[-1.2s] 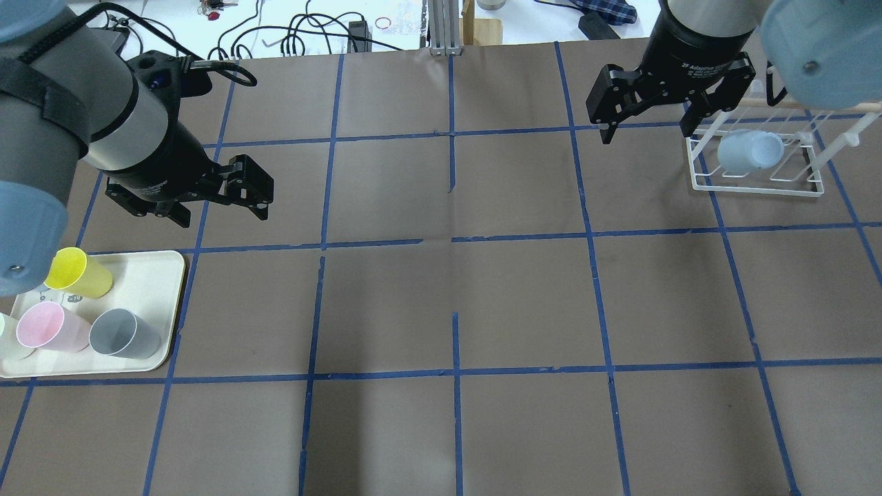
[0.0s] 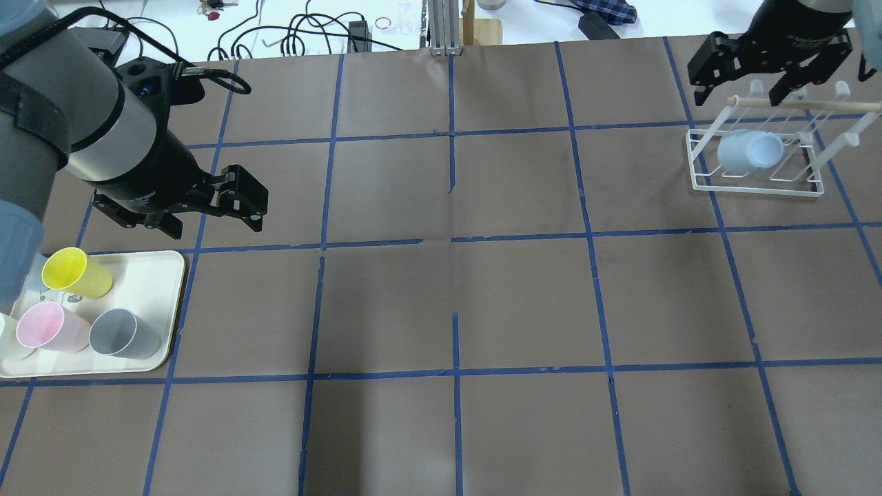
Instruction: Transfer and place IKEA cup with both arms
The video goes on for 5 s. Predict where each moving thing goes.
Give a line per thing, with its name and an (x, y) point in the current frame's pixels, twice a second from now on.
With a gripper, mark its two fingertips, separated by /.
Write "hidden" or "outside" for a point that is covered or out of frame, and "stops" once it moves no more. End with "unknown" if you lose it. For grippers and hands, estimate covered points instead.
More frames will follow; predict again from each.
light blue cup: (751, 152) (751, 152) (751, 152) (751, 152) (751, 152) (751, 152) (751, 152) (751, 152) (754, 147) (761, 140) (779, 132)
robot's left gripper: (184, 231)/(256, 224) (183, 231)/(256, 224) (187, 227)/(258, 220) (193, 223)/(263, 215) (193, 223)/(263, 215) (190, 224)/(260, 217) (216, 218)/(282, 208) (269, 199)/(326, 177) (319, 183)/(365, 146) (324, 175)/(353, 119) (340, 171)/(348, 100)
robot's right gripper: (701, 100)/(770, 100) (748, 105)/(811, 104) (748, 122)/(808, 117) (738, 138)/(795, 133) (732, 148)/(788, 143) (733, 146)/(788, 142) (734, 149)/(783, 146) (733, 150)/(782, 147) (737, 151)/(777, 148) (746, 138)/(787, 135) (769, 127)/(814, 123)

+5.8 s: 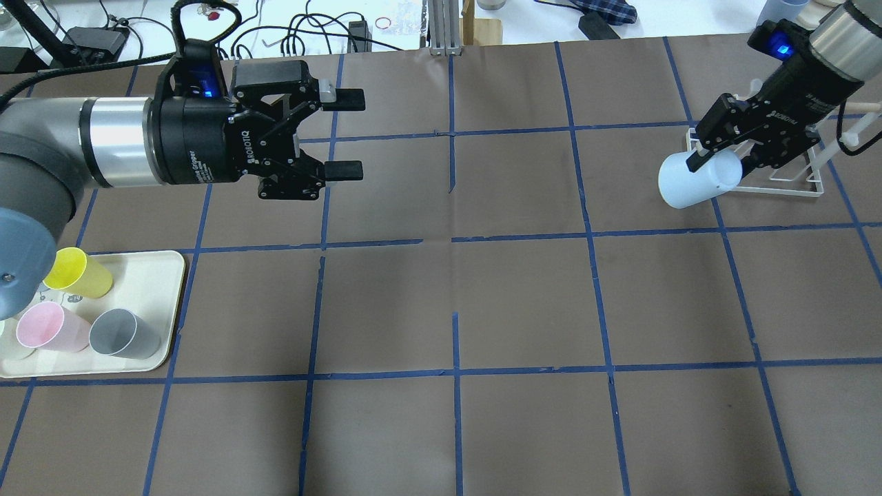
light blue cup: (699, 178) (620, 164) (579, 133) (552, 116) (527, 110) (502, 104) (480, 104) (463, 110) (456, 113) (453, 127) (456, 124)
robot's left gripper: (363, 166)/(365, 102) (371, 164)/(364, 94) (374, 154)/(360, 78) (372, 136)/(354, 60) (379, 118)/(355, 38) (410, 128)/(386, 50) (427, 130)/(404, 54) (428, 113)/(398, 38) (439, 116)/(408, 44) (465, 122)/(437, 53) (470, 105)/(455, 66)
robot's right gripper: (692, 167)/(727, 178) (615, 147)/(636, 182) (581, 100)/(592, 152) (574, 81)/(583, 145) (556, 77)/(565, 139) (518, 65)/(525, 126) (494, 67)/(502, 129) (473, 76)/(483, 138) (467, 79)/(478, 140) (464, 75)/(477, 145) (470, 51)/(486, 139)

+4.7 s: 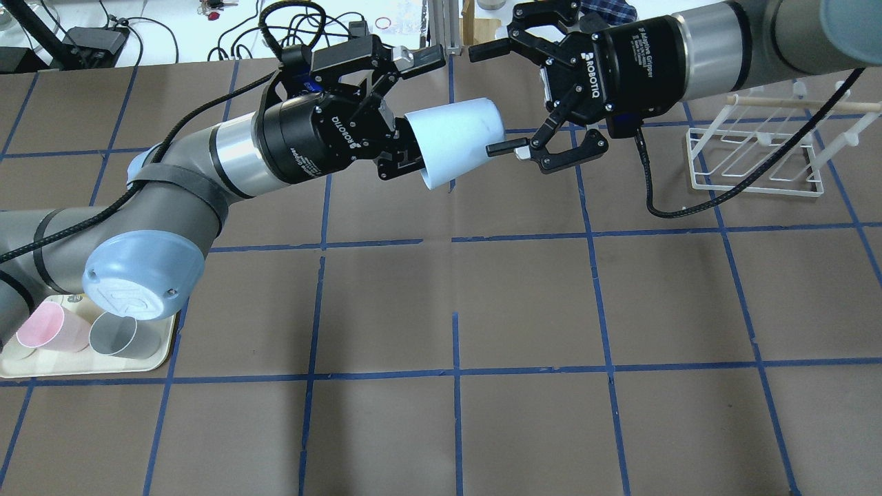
light blue cup: (455, 141) (457, 111) (442, 124) (387, 142) (316, 173) (223, 212) (130, 249) (116, 250) (120, 256) (124, 263) (127, 267)
robot's left gripper: (467, 118)/(443, 56) (466, 90)/(463, 80) (449, 93)/(448, 89) (397, 117)/(397, 114) (346, 147)/(348, 145) (246, 206)/(248, 206) (152, 253)/(155, 253) (142, 251)/(144, 251) (144, 252)/(147, 252) (146, 263)/(148, 264) (151, 272)/(154, 272)
robot's right gripper: (468, 63)/(484, 148) (475, 39)/(490, 125) (502, 49)/(523, 128) (523, 106)/(563, 167) (547, 155)/(606, 183) (569, 158)/(634, 158) (571, 153)/(637, 143) (579, 151)/(650, 141) (586, 162)/(657, 152) stops

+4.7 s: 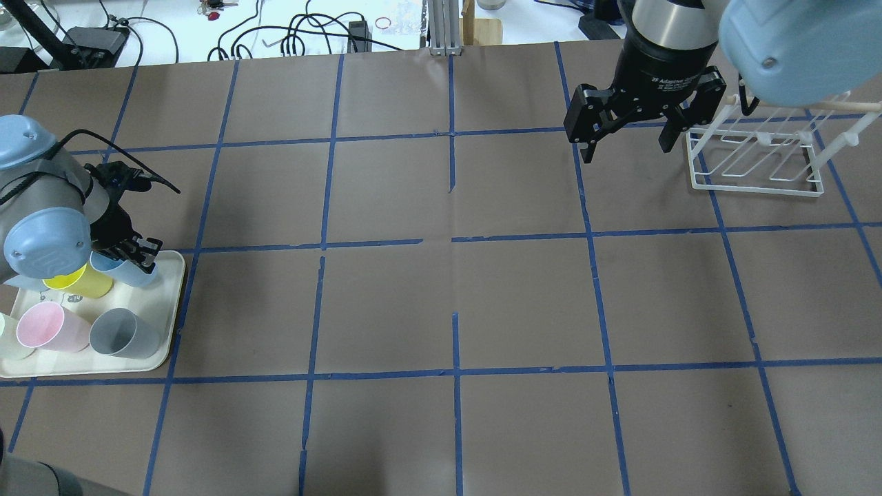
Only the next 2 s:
robot's left gripper: (148, 267)/(150, 268) (150, 275)/(156, 276) (115, 263)/(153, 268) (66, 205)/(123, 208) (105, 199)/(172, 199)

